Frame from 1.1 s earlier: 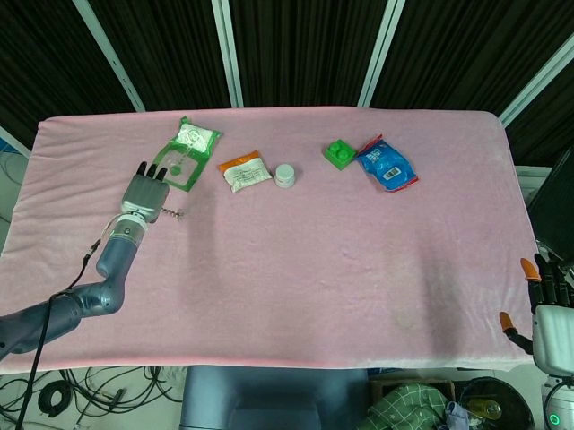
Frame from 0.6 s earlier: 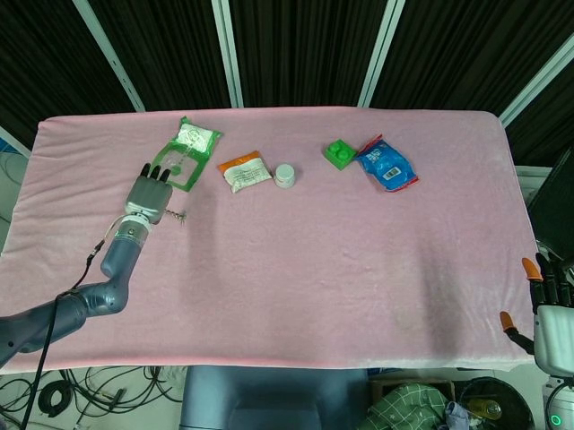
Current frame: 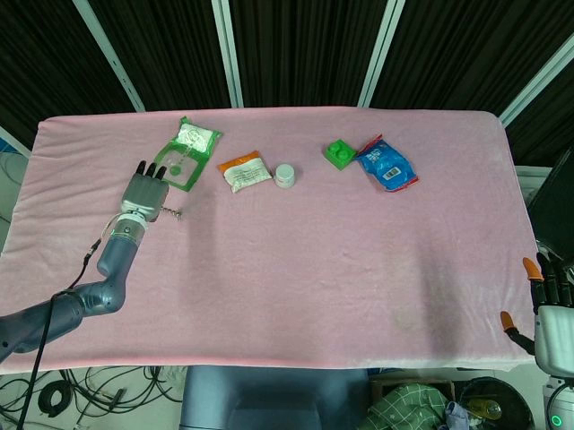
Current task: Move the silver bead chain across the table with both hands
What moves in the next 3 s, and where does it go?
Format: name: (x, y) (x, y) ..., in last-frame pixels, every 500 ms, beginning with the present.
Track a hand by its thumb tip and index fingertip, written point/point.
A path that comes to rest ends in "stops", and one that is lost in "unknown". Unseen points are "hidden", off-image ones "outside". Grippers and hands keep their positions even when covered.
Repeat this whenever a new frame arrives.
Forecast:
silver bead chain: (166, 210) (174, 208) (194, 222) (213, 250) (218, 262) (212, 267) (211, 270)
left robot hand: (153, 205)/(155, 203) (164, 205)/(165, 203) (179, 219)/(179, 217) (197, 247)/(197, 245) (204, 260)/(204, 256) (196, 262)/(197, 260) (184, 265)/(202, 224)

